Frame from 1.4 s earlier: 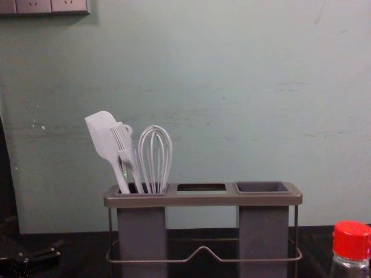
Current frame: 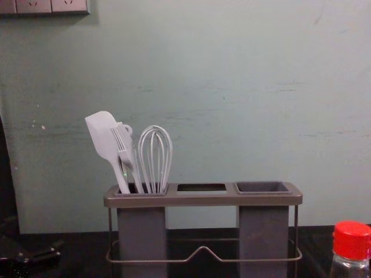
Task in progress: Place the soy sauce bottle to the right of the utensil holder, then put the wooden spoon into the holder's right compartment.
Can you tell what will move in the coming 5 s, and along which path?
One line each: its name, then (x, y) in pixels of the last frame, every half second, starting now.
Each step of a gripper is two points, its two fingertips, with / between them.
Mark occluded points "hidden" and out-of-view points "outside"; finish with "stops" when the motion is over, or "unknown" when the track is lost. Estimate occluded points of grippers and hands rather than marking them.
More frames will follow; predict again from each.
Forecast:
right gripper: outside outside outside outside outside outside outside outside (345, 256)/(370, 229) (322, 253)/(358, 223) (314, 247)/(347, 223)

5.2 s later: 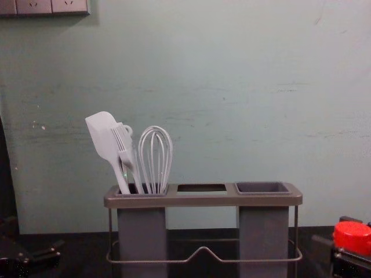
soy sauce bottle with red cap: (352, 251) (359, 249) (361, 244) (355, 235) (340, 230) (331, 231) (327, 232) stops
right gripper: (317, 245)/(344, 225) (336, 231)/(358, 215) (344, 212)/(363, 201) (337, 189)/(356, 181) (321, 183)/(341, 175) (312, 183)/(332, 176) (309, 185)/(329, 178) (309, 174)/(335, 166) (309, 141)/(350, 129) (275, 169)/(321, 149) (239, 237)/(289, 207)

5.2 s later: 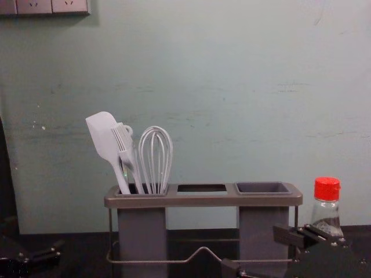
right gripper: (226, 269)/(278, 233) (220, 274)/(270, 253) (214, 277)/(264, 269) outside outside outside outside outside outside outside (203, 277)/(259, 277)

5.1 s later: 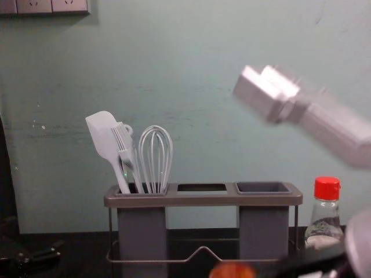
wooden spoon: (233, 272) (261, 226) (290, 180) (312, 143) (311, 129) (288, 97) (265, 85) (250, 88) (244, 104) (243, 129) (242, 154)
right gripper: (203, 277)/(259, 277) (218, 207)/(278, 199) (232, 137)/(297, 121) (244, 80)/(311, 59) (245, 69)/(308, 49) (235, 43)/(287, 30) (224, 35)/(269, 27) (215, 41)/(259, 35) (212, 59)/(255, 53) (211, 84)/(255, 78) (210, 109)/(254, 103)

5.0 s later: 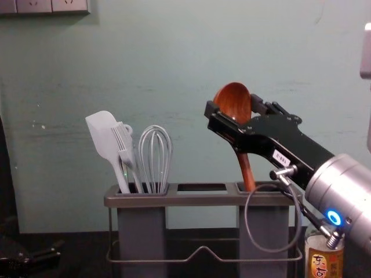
wooden spoon: (242, 154) (244, 171) (246, 188) stops
right gripper: (210, 109)/(254, 103) (211, 116)/(258, 109) (212, 123)/(261, 116) (254, 76)/(307, 67) (297, 29)/(352, 19) (348, 105)/(368, 95) (364, 176)/(370, 166) (366, 195)/(370, 184) stops

